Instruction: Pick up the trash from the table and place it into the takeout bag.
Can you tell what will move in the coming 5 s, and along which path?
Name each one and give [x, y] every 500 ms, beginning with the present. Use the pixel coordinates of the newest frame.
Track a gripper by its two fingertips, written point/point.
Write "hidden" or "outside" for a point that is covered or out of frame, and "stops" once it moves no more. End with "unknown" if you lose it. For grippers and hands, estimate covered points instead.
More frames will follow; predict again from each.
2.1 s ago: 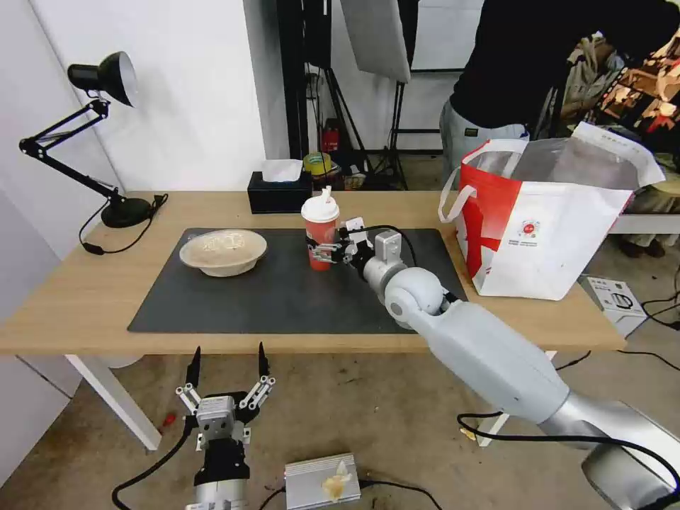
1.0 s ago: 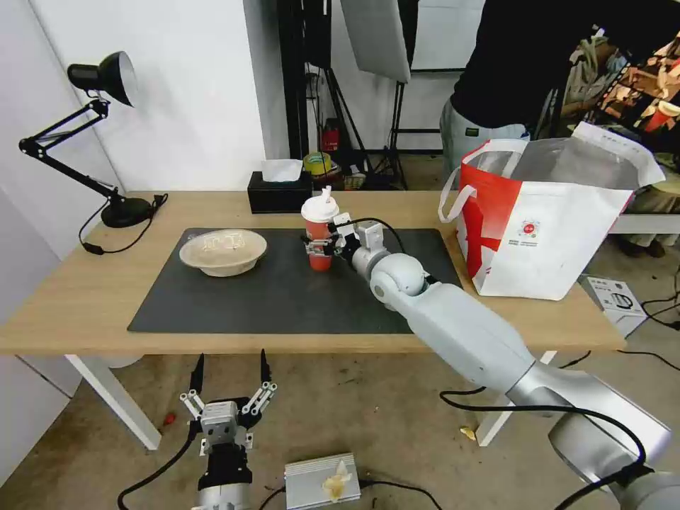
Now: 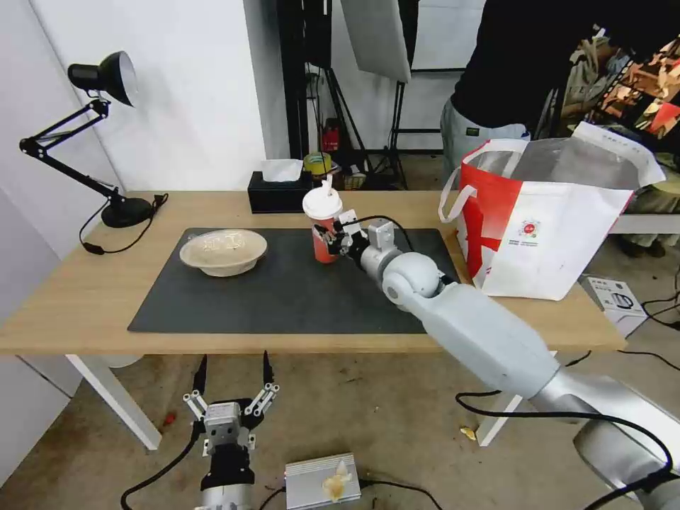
red paper cup with white lid: [324, 223] [360, 184] [396, 144] [439, 110] [508, 94] [560, 91] [573, 108] [564, 133] [556, 153] [548, 158] hidden
robot's right gripper: [320, 225]/[317, 226] [332, 195]/[331, 195] [378, 144]/[377, 144] [421, 116]/[420, 116] [489, 101]/[488, 101] [552, 92]/[551, 92] [566, 114]/[565, 114] [562, 141]/[561, 141] [550, 157]/[549, 157] [546, 163]/[537, 165] [568, 162]/[531, 168]

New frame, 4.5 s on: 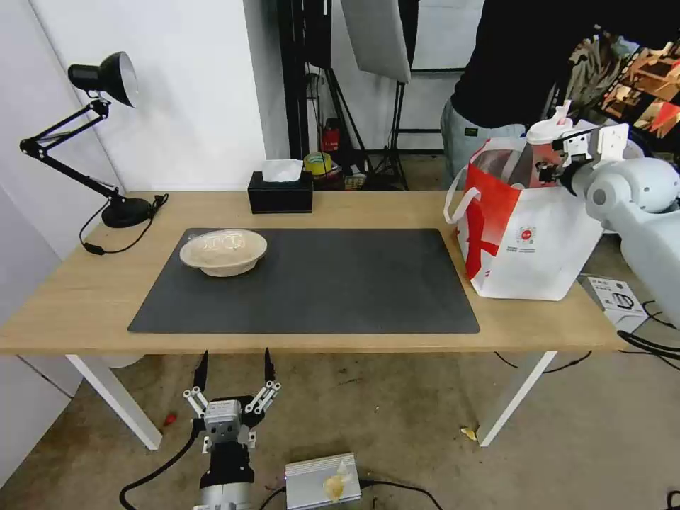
robot's right gripper: [546, 163]/[537, 165] [568, 162]/[531, 168] [585, 159]/[534, 168] [585, 158]/[534, 168] [580, 106]/[525, 109] [573, 94]/[511, 95] [526, 170]/[467, 175] [510, 228]/[449, 231] [525, 298]/[461, 298] [522, 326]/[457, 327] [518, 326]/[454, 329]

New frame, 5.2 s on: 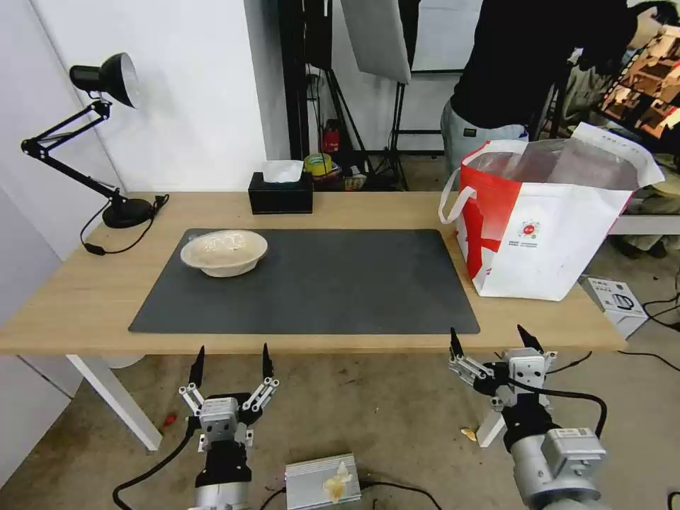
robot's left gripper: [201, 352]/[266, 347] [185, 341]/[252, 334] [164, 322]/[218, 301] [185, 319]/[221, 288] [186, 310]/[212, 273] [181, 292]/[205, 255] [192, 287]/[214, 251] [211, 284]/[233, 249] [221, 276]/[242, 243] [223, 269]/[245, 237] [228, 266]/[247, 239]

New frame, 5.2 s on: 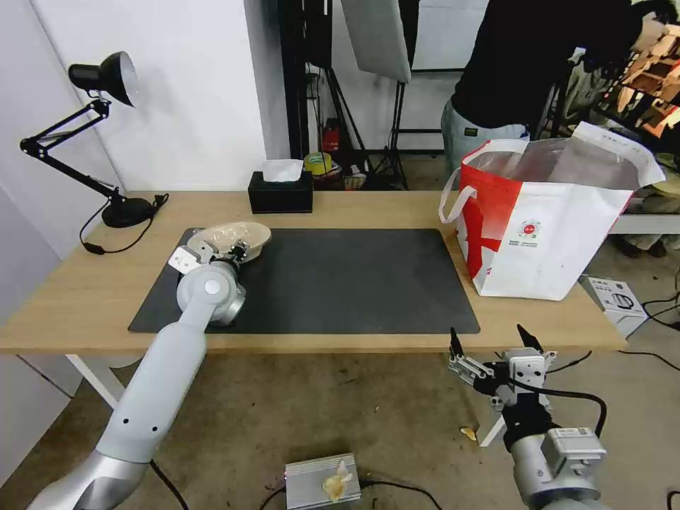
beige disposable bowl: [229, 243] [242, 232] [246, 220] [251, 205] [302, 150] [373, 116] [441, 92] [486, 89] [501, 104] [510, 122] [519, 140]
robot's left gripper: [231, 263]/[245, 242] [239, 255]/[242, 252] [239, 252]/[239, 252] [243, 233]/[243, 233] [295, 172]/[295, 172] [367, 141]/[368, 141] [428, 122]/[428, 122] [466, 115]/[467, 115] [464, 149]/[465, 149] [458, 156]/[459, 156] [481, 166]/[481, 166]

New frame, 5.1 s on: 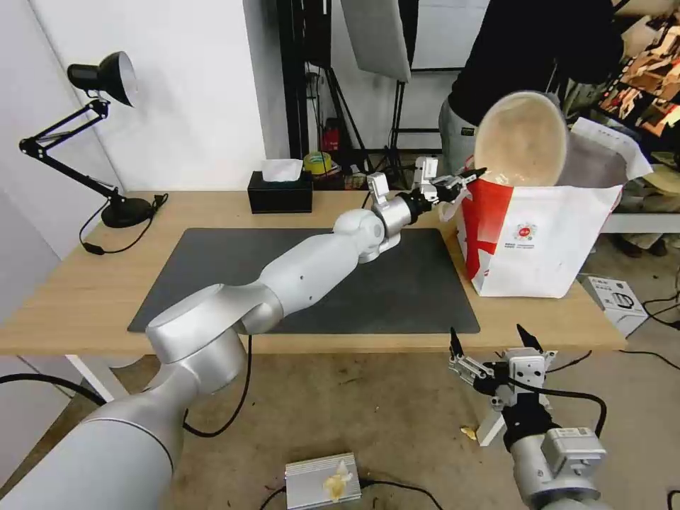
beige disposable bowl: [521, 143] [542, 150] hidden hidden hidden hidden hidden hidden hidden hidden hidden
robot's left gripper: [488, 169]/[488, 169] [501, 175]/[506, 176] [488, 170]/[509, 174] [473, 139]/[506, 143] [414, 149]/[444, 160] [359, 173]/[386, 184] [300, 187]/[333, 196] [249, 229]/[288, 238] [212, 249]/[259, 258] [182, 296]/[235, 302] [182, 313]/[236, 317]

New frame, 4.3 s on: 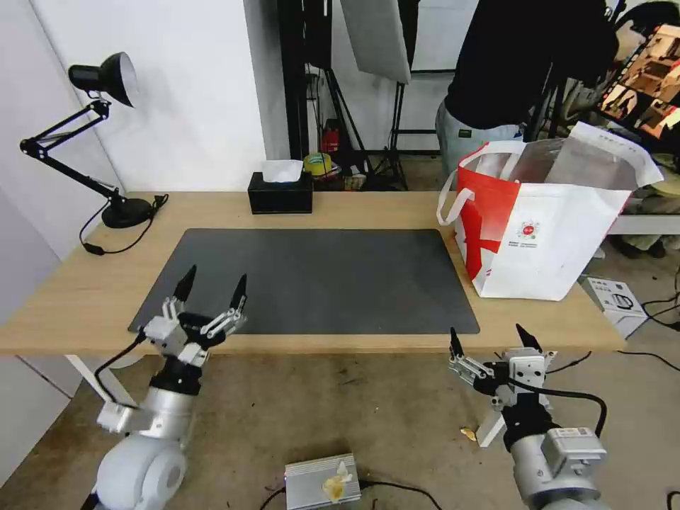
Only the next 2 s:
robot's left gripper: [192, 271]/[244, 280] [183, 310]/[236, 315] [189, 314]/[242, 318] [186, 328]/[240, 330] [186, 328]/[240, 330]

